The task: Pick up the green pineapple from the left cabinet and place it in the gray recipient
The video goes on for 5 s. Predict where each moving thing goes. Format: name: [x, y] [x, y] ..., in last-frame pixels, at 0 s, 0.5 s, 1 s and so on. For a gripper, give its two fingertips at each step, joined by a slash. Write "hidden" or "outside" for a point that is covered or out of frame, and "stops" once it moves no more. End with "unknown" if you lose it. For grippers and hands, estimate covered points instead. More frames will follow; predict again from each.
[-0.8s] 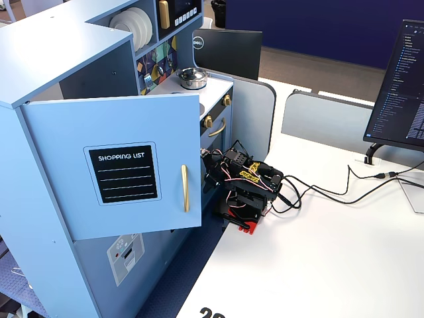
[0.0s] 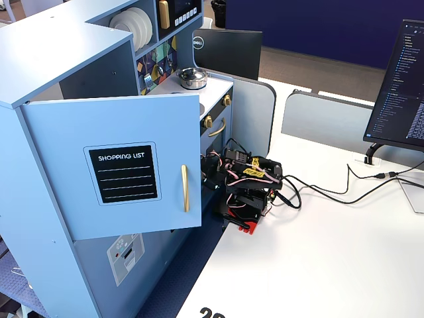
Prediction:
green toy pineapple: hidden hidden hidden hidden hidden hidden hidden hidden hidden [176, 89] [154, 94]
black robot gripper: [197, 193]/[196, 191] [182, 182]/[180, 178] [163, 175]/[162, 164] [154, 172]/[154, 158] [146, 170]/[146, 152] [138, 168]/[138, 155] [134, 167]/[134, 155] [154, 146]/[156, 136] [171, 123]/[176, 114] [171, 98]/[179, 91] [149, 102]/[157, 95]

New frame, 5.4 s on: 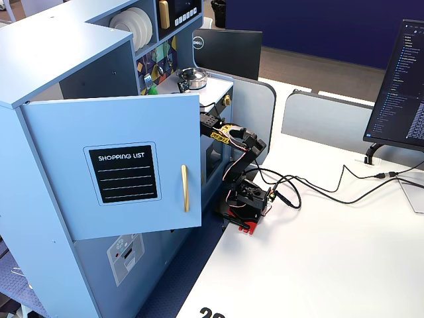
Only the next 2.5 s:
black robot gripper: [146, 107]/[156, 97] [148, 107]/[159, 97] [177, 147]/[180, 140] [197, 180]/[195, 176] [203, 192]/[201, 190] [207, 190]/[205, 188]

